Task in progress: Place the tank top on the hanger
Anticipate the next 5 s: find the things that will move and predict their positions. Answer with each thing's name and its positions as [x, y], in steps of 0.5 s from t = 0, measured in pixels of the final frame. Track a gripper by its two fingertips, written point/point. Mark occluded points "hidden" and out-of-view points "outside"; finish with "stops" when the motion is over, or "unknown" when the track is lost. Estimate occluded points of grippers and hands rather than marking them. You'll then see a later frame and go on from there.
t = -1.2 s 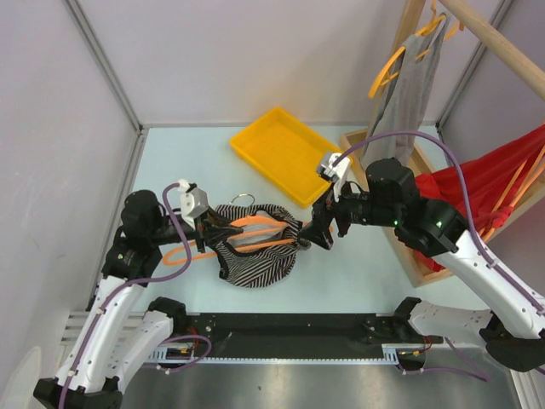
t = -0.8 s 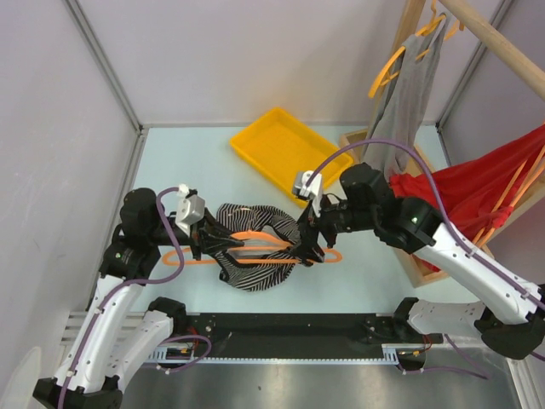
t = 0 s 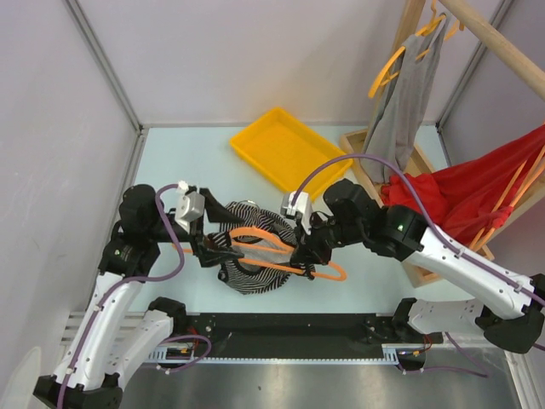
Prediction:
black-and-white striped tank top: [258, 248] [281, 240] [319, 224] [356, 216] [394, 191] [416, 175] [422, 175] [424, 175] [424, 175] [430, 171] [430, 170]
orange hanger with metal hook: [258, 250] [312, 227] [382, 198] [418, 182] [450, 142] [470, 113] [471, 125] stops
robot's left gripper: [244, 221]/[244, 254] [216, 189]/[237, 215] [207, 184]/[231, 208] [205, 185]/[230, 208] [205, 185]/[230, 209] [207, 184]/[232, 207] [208, 186]/[232, 208] [208, 185]/[232, 208] [207, 185]/[231, 207] [189, 181]/[219, 193] [172, 181]/[205, 188]
robot's right gripper: [291, 258]/[292, 257] [325, 238]/[326, 237] [391, 215]/[392, 215] [414, 207]/[415, 208] [444, 159]/[444, 159] [461, 127]/[462, 128] [462, 135]/[462, 135] [446, 128]/[467, 140] [443, 123]/[481, 145] [343, 147]/[379, 141] [322, 185]/[353, 177]

